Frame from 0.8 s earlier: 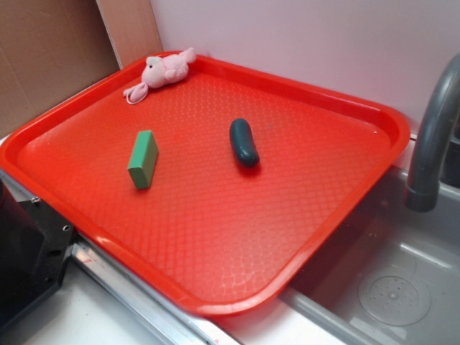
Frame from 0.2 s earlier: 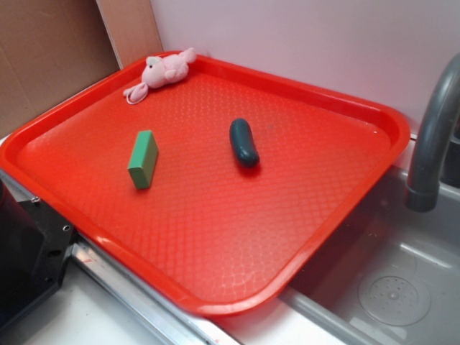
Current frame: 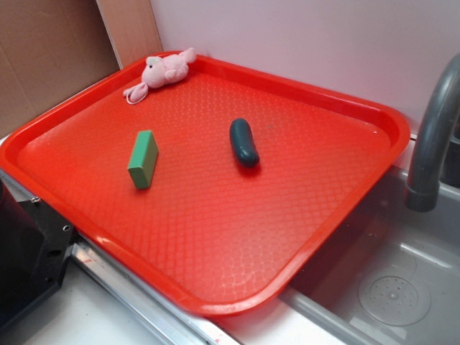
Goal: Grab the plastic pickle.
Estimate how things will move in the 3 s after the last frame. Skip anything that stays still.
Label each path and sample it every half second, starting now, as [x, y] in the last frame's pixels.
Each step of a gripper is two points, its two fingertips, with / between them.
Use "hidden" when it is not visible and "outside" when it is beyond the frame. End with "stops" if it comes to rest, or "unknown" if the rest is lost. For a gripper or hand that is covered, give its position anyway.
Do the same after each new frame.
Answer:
dark green plastic pickle: [244, 143] [244, 143] [244, 143] [244, 143] [244, 143] [226, 104] [209, 64]
robot's right gripper: outside [98, 38]/[168, 6] [179, 104]/[239, 76] [216, 155]/[269, 134] [225, 156]/[270, 139] [224, 152]/[257, 143] [205, 79]/[243, 82]

